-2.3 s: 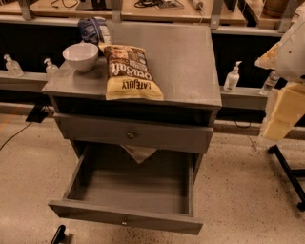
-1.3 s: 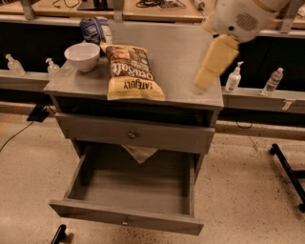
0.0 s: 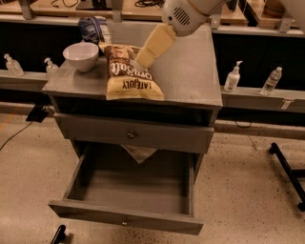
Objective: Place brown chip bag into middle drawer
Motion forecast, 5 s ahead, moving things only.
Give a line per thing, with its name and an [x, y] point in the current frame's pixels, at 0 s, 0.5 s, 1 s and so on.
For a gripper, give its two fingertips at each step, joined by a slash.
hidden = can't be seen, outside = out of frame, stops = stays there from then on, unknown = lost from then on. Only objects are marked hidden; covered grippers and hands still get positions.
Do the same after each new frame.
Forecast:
brown chip bag: [130, 73] [130, 73] [130, 73] [126, 75] [124, 75] stops
robot gripper: [136, 67]/[162, 14] [115, 73]/[148, 31] [89, 83]/[127, 53] [97, 91]/[125, 63] [104, 91]/[120, 71] [108, 88]/[115, 77] stops

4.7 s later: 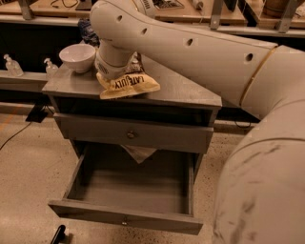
brown chip bag: [123, 73] [123, 73] [123, 73] [124, 73] [125, 74] [126, 76] [127, 79] [130, 78] [131, 77] [131, 76] [137, 80]
robot gripper: [108, 88]/[115, 78] [108, 88]/[115, 78] [108, 88]/[115, 78] [109, 88]/[116, 77] [110, 88]/[118, 76] [109, 90]/[123, 72] [107, 93]/[129, 67] [120, 88]/[126, 76] [125, 84]/[130, 77] [119, 75]/[124, 69] [123, 79]/[129, 71]

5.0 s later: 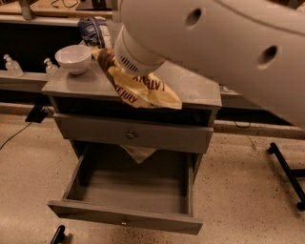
brown chip bag: [137, 80] [143, 81] [166, 77] [185, 78] [190, 82] [184, 80] [170, 74] [161, 94] [155, 111] [161, 117] [168, 130]
robot gripper: [123, 79]/[129, 71] [131, 76]/[134, 68] [162, 67]/[164, 60] [183, 68]/[186, 61] [192, 73]/[194, 67] [188, 69]/[190, 63] [180, 61]/[183, 54] [179, 82]/[181, 74] [177, 98]/[179, 89] [182, 105]/[183, 97] [188, 124]/[190, 116]

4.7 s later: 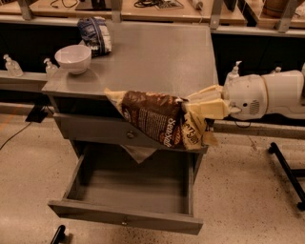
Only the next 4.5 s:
brown chip bag: [163, 119] [171, 135] [179, 151] [173, 154] [166, 160] [162, 189] [161, 197] [160, 193] [157, 189] [155, 186]
robot gripper: [183, 108]/[185, 99] [191, 132]/[193, 125] [199, 156]/[200, 150] [193, 164]/[194, 158] [185, 173]/[185, 166] [174, 187]/[174, 181] [171, 191]/[171, 185] [171, 189]/[171, 183] [168, 186]/[169, 180] [165, 184]/[167, 179]

